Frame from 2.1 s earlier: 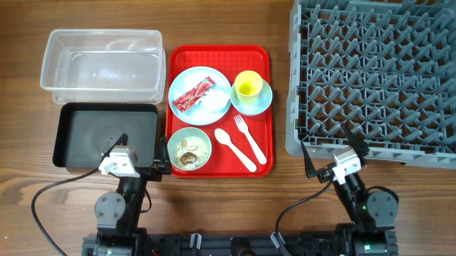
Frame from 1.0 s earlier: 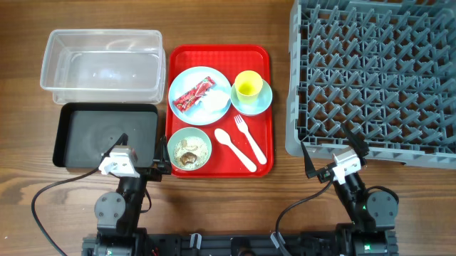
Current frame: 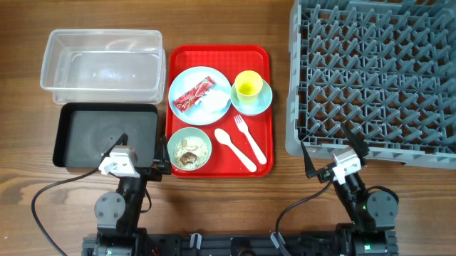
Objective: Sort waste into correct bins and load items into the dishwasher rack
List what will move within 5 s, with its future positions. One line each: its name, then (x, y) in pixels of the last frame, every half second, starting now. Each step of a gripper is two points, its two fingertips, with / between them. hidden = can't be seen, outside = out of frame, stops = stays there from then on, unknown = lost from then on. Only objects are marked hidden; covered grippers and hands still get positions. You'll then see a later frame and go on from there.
robot's left gripper: (126, 135)/(163, 136) (126, 135)/(163, 136) (126, 135)/(163, 136) (126, 135)/(163, 136) (126, 135)/(163, 136) (126, 135)/(163, 136) (126, 135)/(163, 136) (126, 135)/(163, 136) (126, 135)/(163, 136) (133, 134)/(168, 138) (134, 125)/(170, 134)
robot's right gripper: (302, 142)/(340, 125) (302, 142)/(340, 125) (302, 142)/(340, 125) (302, 142)/(340, 125) (302, 142)/(340, 125) (302, 142)/(340, 125) (302, 142)/(340, 125) (302, 142)/(340, 125) (302, 142)/(340, 125) (303, 142)/(340, 124) (294, 151)/(329, 126)

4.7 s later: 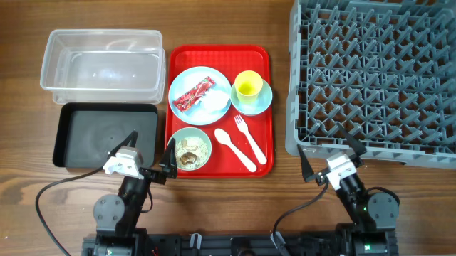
yellow cup: (249, 86) (249, 86) (249, 86) (249, 86) (249, 86) (249, 86) (249, 67) (251, 51) (257, 51) (261, 51) (262, 50)
robot's left gripper: (136, 132)/(172, 138) (137, 115)/(172, 123) (164, 79)/(193, 74) (219, 88)/(245, 89) (227, 79)/(251, 80) (231, 83)/(246, 84) (239, 85)/(239, 85) (226, 47)/(226, 47) (243, 53)/(243, 53) (248, 51)/(248, 51) (248, 50)/(248, 50)
robot's right gripper: (298, 146)/(335, 125) (297, 152)/(332, 123) (297, 113)/(327, 92) (294, 100)/(321, 100) (295, 103)/(321, 107) (295, 103)/(321, 107) (297, 95)/(324, 98) (293, 80)/(318, 72) (264, 68)/(277, 55) (259, 69)/(267, 61) (265, 65)/(274, 56)

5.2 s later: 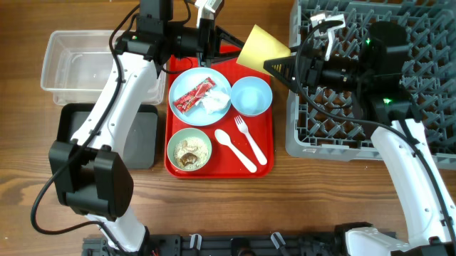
yellow cup: (263, 50) (268, 53) (287, 82) (306, 111) (316, 128) stops
crumpled white napkin: (214, 101) (214, 101) (214, 101) (214, 101) (214, 101) (214, 101) (214, 101) hidden hidden hidden (115, 70)
robot's left gripper: (248, 50)/(248, 50) (245, 54)/(248, 43) (221, 41)/(225, 30) (214, 58)/(229, 47) (205, 79)/(229, 75) (201, 83)/(225, 81) (205, 99)/(224, 98) (214, 106)/(215, 106) (166, 63)/(166, 63) (142, 68)/(162, 62) (189, 90)/(211, 96)
robot's right gripper: (265, 65)/(274, 55) (276, 66)/(282, 59) (327, 120)/(346, 128) (322, 128)/(343, 137) (310, 123)/(344, 133) (303, 89)/(337, 99) (294, 87)/(326, 95) (292, 86)/(322, 97) stops

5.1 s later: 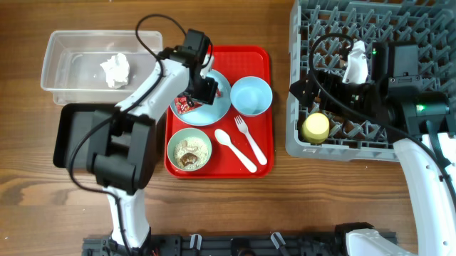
red wrapper: (196, 100) (199, 104) (199, 104) (207, 98) (210, 96) (211, 99) (201, 90) (142, 67) (142, 72) (145, 75) (145, 75)
robot's left gripper: (190, 93)/(211, 99) (200, 100)/(200, 100) (188, 91)/(212, 95) (200, 105)/(200, 105) (189, 84)/(201, 81) (197, 103)/(209, 100) (195, 94)/(195, 94) (125, 59)/(133, 55) (160, 91)/(181, 87) (207, 136)/(219, 134) (209, 147)/(209, 147)

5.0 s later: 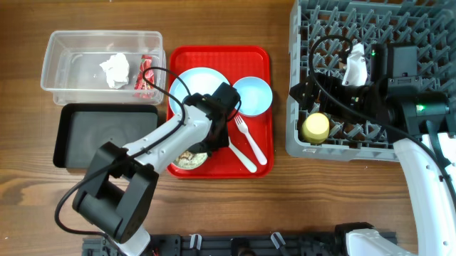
green bowl: (190, 149) (171, 131) (142, 120) (140, 116) (140, 116) (143, 121) (170, 134) (192, 145) (196, 142) stops
rice and food scraps: (190, 153) (169, 137) (134, 132) (132, 142) stops
robot's left gripper: (208, 147)/(208, 147) (186, 114)/(186, 114) (143, 111)/(143, 111) (134, 105)/(134, 105) (131, 105)/(131, 105) (135, 111)/(135, 111) (191, 129)/(191, 129) (202, 143)/(216, 143) (151, 92)/(192, 82) (121, 93)/(164, 78) (111, 86)/(154, 70)
robot's right gripper: (291, 92)/(321, 102) (291, 92)/(321, 103) (291, 92)/(321, 103) (291, 92)/(321, 103) (291, 92)/(321, 103) (291, 93)/(321, 104) (291, 92)/(321, 103) (291, 92)/(321, 103) (302, 65)/(335, 74) stops

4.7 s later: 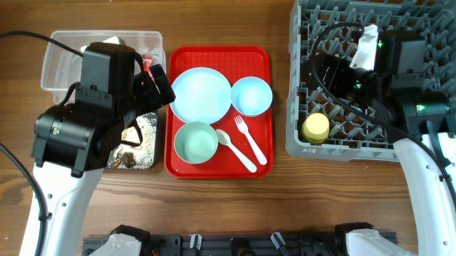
white plastic fork: (250, 139) (250, 139) (250, 139) (250, 139) (250, 139) (250, 139) (250, 139) (250, 139) (250, 139) (262, 127) (281, 107)
robot's left gripper: (121, 93)/(164, 78) (92, 77)/(137, 65) (99, 120)/(142, 120) (117, 131)/(155, 133) (123, 134)/(160, 136) stops
robot's right gripper: (303, 66)/(336, 75) (303, 66)/(336, 75) (303, 66)/(336, 76) (303, 66)/(336, 76) (303, 66)/(336, 76) (305, 53)/(336, 65) (239, 121)/(268, 117) (232, 142)/(255, 134) (234, 144)/(254, 136) (249, 139)/(251, 138) (255, 122)/(257, 121)

